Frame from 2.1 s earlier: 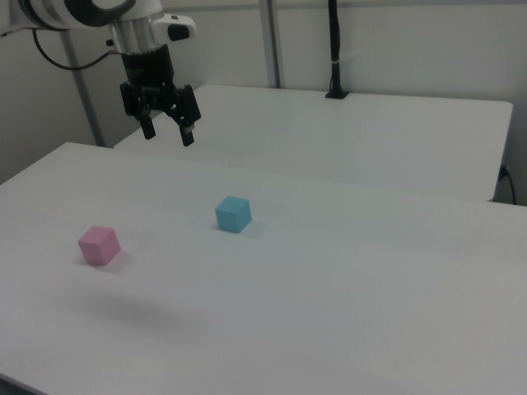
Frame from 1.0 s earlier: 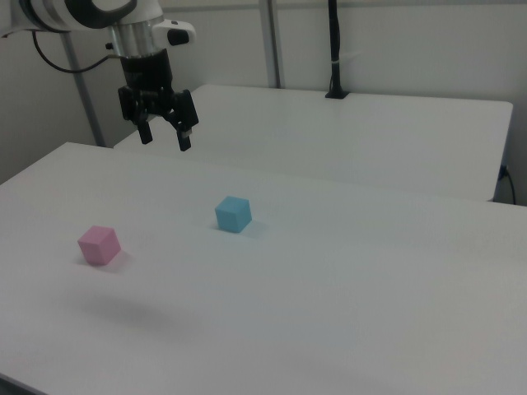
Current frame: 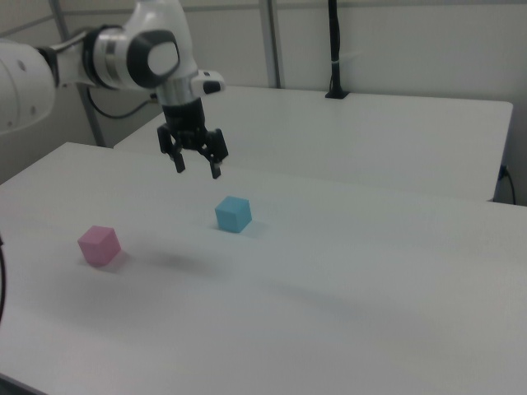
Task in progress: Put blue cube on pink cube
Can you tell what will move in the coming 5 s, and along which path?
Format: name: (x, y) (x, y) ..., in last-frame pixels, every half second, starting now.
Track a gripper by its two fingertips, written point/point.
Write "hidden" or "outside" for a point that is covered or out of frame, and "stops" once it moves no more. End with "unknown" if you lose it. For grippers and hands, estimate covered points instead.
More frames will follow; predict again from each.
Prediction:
blue cube: (233, 214) (233, 214) (233, 214) (233, 214) (231, 213) (227, 197) (221, 170) (210, 150) (191, 141) (171, 132) (129, 131)
black robot gripper: (181, 170)/(216, 177) (191, 183)/(225, 189) (202, 195)/(234, 202) (211, 205)/(241, 211) (215, 203)/(239, 211) (213, 186)/(235, 195) (206, 160)/(229, 169) (195, 139)/(219, 148) (174, 129)/(199, 139) (154, 119)/(178, 130) (111, 119)/(136, 130)

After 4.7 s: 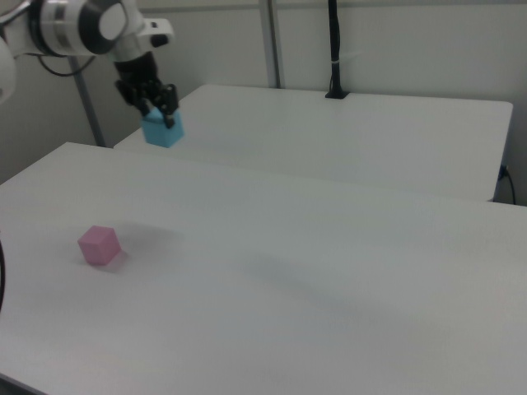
blue cube: (162, 128) (103, 134) (89, 155) (86, 178) (83, 201) (83, 213) (83, 219) (84, 223) stops
black robot gripper: (145, 115)/(170, 126) (84, 121)/(110, 133) (71, 142)/(96, 153) (69, 166)/(93, 177) (66, 190)/(90, 201) (66, 201)/(89, 211) (67, 208)/(90, 218) (68, 212)/(92, 221) (69, 212)/(97, 220) (71, 213)/(102, 219) (68, 194)/(99, 199)

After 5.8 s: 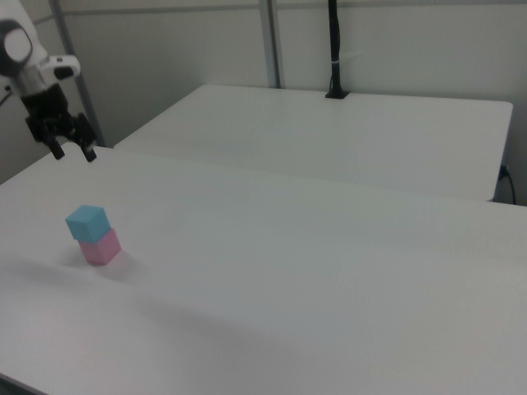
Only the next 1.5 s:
black robot gripper: (60, 157)/(91, 160) (88, 143)/(124, 144) (115, 136)/(154, 137) (138, 141)/(177, 144)

